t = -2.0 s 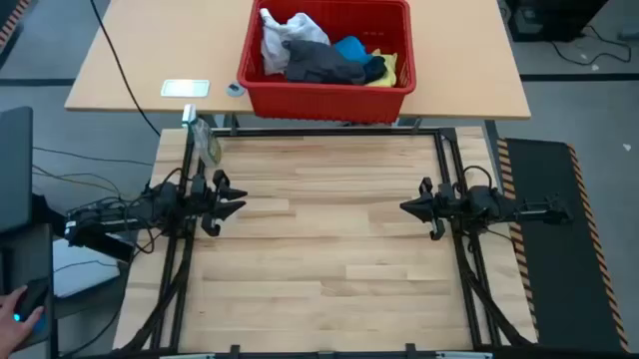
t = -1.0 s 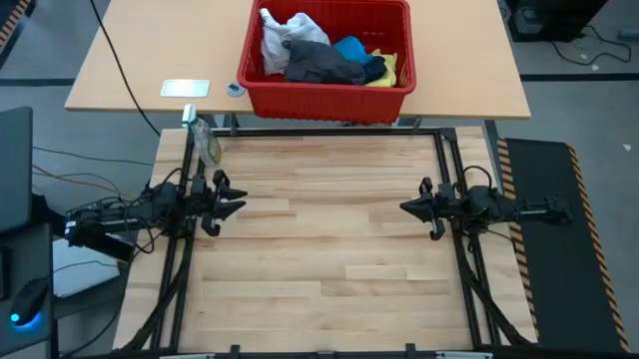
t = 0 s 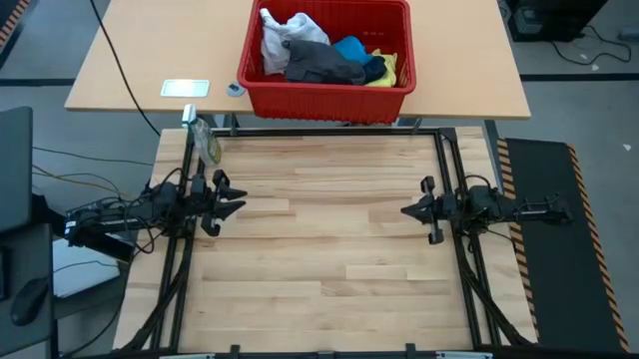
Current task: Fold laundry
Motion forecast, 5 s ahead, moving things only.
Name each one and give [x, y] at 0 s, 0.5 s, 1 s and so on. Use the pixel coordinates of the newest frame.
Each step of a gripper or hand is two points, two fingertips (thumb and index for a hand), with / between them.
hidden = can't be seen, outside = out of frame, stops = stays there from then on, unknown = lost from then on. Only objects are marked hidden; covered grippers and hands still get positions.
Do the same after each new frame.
dark gray shorts: [321, 65] [321, 65] [321, 65] [321, 65] [321, 66] [317, 73] [313, 80] [310, 84] [310, 84] [308, 81] [296, 95]
red plastic laundry basket: [326, 58] [326, 58] [326, 58] [326, 58] [326, 59] [323, 65] [321, 71] stops
human hand: outside outside outside outside [257, 353]/[233, 313] [252, 353]/[231, 319] [248, 354]/[229, 325] [251, 343]/[222, 308] [261, 308]/[238, 286] [252, 315]/[236, 294] outside
robot's left gripper: [248, 195]/[246, 204] [246, 192]/[244, 200] [257, 170]/[260, 177] [270, 111]/[282, 125] [289, 77]/[299, 93] [296, 98]/[303, 113] [290, 117]/[296, 132] [278, 69]/[289, 83] [278, 63]/[290, 74] [285, 64]/[286, 64] [287, 66]/[287, 67]
robot's right gripper: [401, 211]/[400, 210] [414, 201]/[414, 199] [420, 164]/[420, 164] [400, 175]/[400, 174] [392, 174]/[393, 172] [381, 153]/[387, 146] [367, 152]/[374, 145] [369, 146]/[375, 140] [368, 150]/[375, 144] [370, 149]/[374, 145] [369, 142]/[369, 141]

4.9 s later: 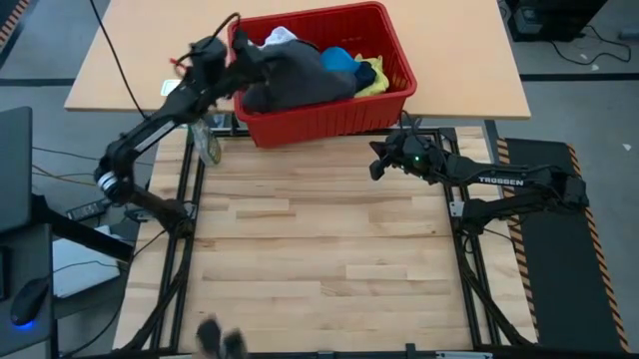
dark gray shorts: [296, 80] [298, 154] [292, 267] [289, 271] [290, 268] [295, 253] [310, 225] [329, 226] [335, 230] stops
robot's left gripper: [288, 56]/[288, 57] [280, 154]/[280, 156] [285, 233]/[285, 234] [270, 250]/[271, 256] [269, 234]/[272, 246] [264, 227]/[270, 237] [281, 195]/[283, 199] [289, 253]/[289, 255] [310, 227]/[313, 243] [300, 213]/[307, 229] [300, 199]/[307, 215]
robot's right gripper: [370, 143]/[370, 143] [366, 149]/[366, 149] [356, 202]/[358, 199] [340, 235]/[342, 230] [330, 244]/[331, 230] [330, 240]/[330, 239] [348, 173]/[348, 172] [378, 275]/[376, 270] [372, 235]/[377, 221] [368, 201]/[376, 189] [358, 200]/[364, 190]

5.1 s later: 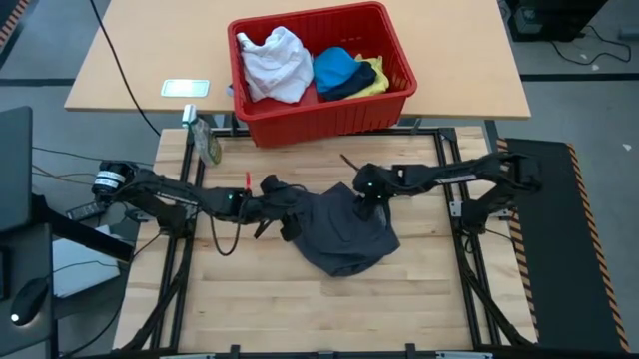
dark gray shorts: [334, 226] [332, 230] [329, 230] [329, 230] [329, 230] [329, 230] [329, 230] [329, 232] [323, 235] [313, 213] [309, 201]
robot's left gripper: [299, 195]/[307, 211] [298, 181]/[303, 197] [308, 170]/[308, 188] [301, 167]/[302, 183] [294, 173]/[296, 187] [279, 176]/[284, 187] [290, 172]/[293, 184] [296, 190]/[300, 203] [296, 190]/[300, 202] [302, 181]/[305, 196] [300, 185]/[302, 192]
robot's right gripper: [352, 204]/[358, 195] [336, 193]/[336, 192] [330, 182]/[330, 182] [336, 167]/[339, 163] [335, 160]/[345, 149] [336, 160]/[345, 149] [343, 173]/[350, 162] [336, 204]/[340, 194] [328, 202]/[328, 201] [328, 192]/[328, 191] [332, 185]/[335, 176]

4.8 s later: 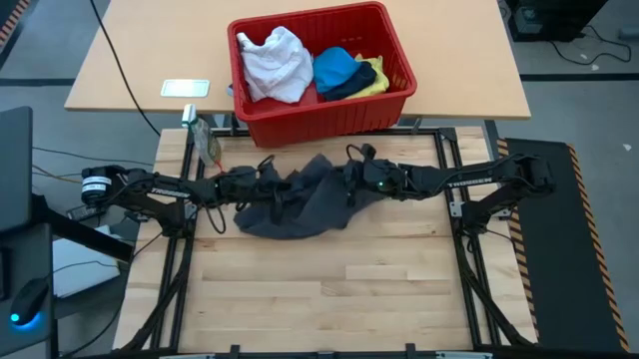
dark gray shorts: [307, 200] [313, 203] [319, 205] [325, 209] [322, 216] [329, 248] [333, 253] stops
robot's left gripper: [299, 188]/[302, 198] [305, 178]/[307, 188] [297, 191]/[300, 198] [287, 220]/[288, 229] [276, 244]/[279, 251] [289, 276]/[287, 285] [294, 234]/[295, 247] [294, 193]/[298, 207] [306, 192]/[307, 206] [307, 205]/[307, 208] [303, 209]/[304, 212]
robot's right gripper: [332, 173]/[334, 169] [343, 182]/[348, 169] [358, 226]/[358, 225] [382, 257]/[382, 254] [369, 246]/[369, 244] [380, 275]/[380, 274] [387, 246]/[387, 242] [378, 212]/[385, 201] [371, 206]/[381, 196] [351, 203]/[358, 193] [337, 204]/[337, 204]

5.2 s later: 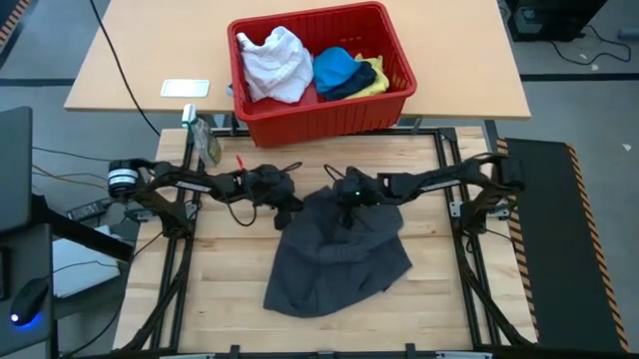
dark gray shorts: [335, 253] [329, 247] [326, 247] [324, 247] [321, 246] [321, 246] [321, 245] [323, 245] stops
robot's left gripper: [304, 205]/[305, 209] [313, 178]/[314, 194] [318, 182]/[319, 198] [315, 193]/[315, 194] [290, 186]/[291, 188] [278, 191]/[281, 207] [291, 241]/[289, 256] [281, 245]/[281, 261] [299, 253]/[298, 270] [297, 248]/[298, 249] [272, 229]/[273, 229]
robot's right gripper: [330, 198]/[330, 198] [323, 191]/[323, 191] [325, 193]/[326, 193] [349, 189]/[355, 176] [380, 227]/[381, 214] [377, 232]/[378, 219] [367, 222]/[371, 211] [369, 206]/[370, 205] [367, 197]/[368, 197] [367, 208]/[367, 207] [377, 200]/[377, 199]

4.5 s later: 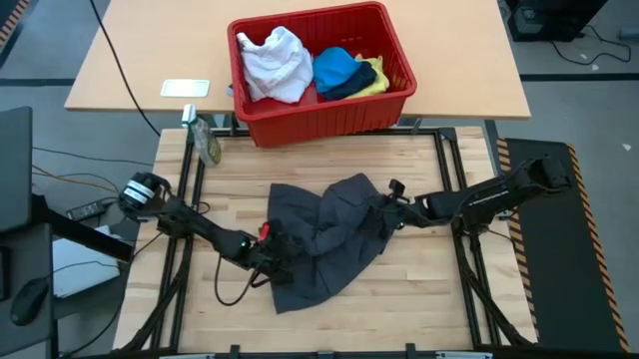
dark gray shorts: [326, 239] [327, 242] [328, 245] [327, 241] [316, 229] [304, 226] [304, 232] [305, 241] stops
robot's left gripper: [297, 248]/[298, 249] [272, 229]/[273, 229] [262, 236]/[262, 236] [265, 201]/[265, 201] [251, 147]/[254, 151] [250, 159]/[256, 166] [286, 216]/[290, 224] [272, 225]/[275, 233] [282, 258]/[284, 269] [270, 307]/[270, 329] [265, 319]/[264, 340]
robot's right gripper: [367, 208]/[367, 207] [377, 200]/[377, 199] [391, 212]/[392, 211] [390, 188]/[390, 187] [383, 156]/[387, 151] [377, 199]/[383, 191] [390, 231]/[392, 228] [387, 251]/[387, 246] [380, 281]/[376, 269] [384, 289]/[378, 270] [382, 287]/[377, 268]

